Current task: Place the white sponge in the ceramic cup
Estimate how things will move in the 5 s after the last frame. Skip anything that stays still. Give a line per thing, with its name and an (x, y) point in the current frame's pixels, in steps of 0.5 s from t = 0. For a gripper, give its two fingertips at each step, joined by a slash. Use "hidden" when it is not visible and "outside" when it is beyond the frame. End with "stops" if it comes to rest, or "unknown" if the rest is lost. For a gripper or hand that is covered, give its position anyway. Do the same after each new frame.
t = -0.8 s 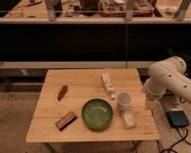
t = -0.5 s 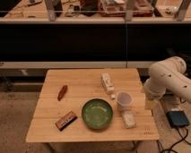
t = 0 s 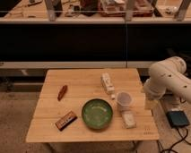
robot's right gripper: (146, 109)/(141, 91) (146, 109)/(141, 91) (146, 109)/(141, 91) (145, 110)/(140, 92) (144, 115)/(142, 98) (144, 116)/(143, 99) (138, 127)/(139, 110) (135, 130)/(137, 113) (133, 134)/(135, 117) (130, 130)/(133, 115) (130, 125)/(133, 112)

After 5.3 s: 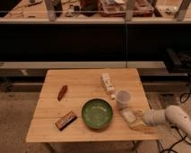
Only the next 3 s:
white sponge: (129, 116) (138, 115) (149, 113) (142, 105) (130, 94) (128, 89) (124, 93)
robot's right gripper: (131, 122)/(132, 115) (141, 118)/(141, 117) (155, 115)/(156, 114) (145, 109)/(145, 108) (133, 95)/(133, 94) (132, 92)/(132, 91) (128, 99)/(128, 89)

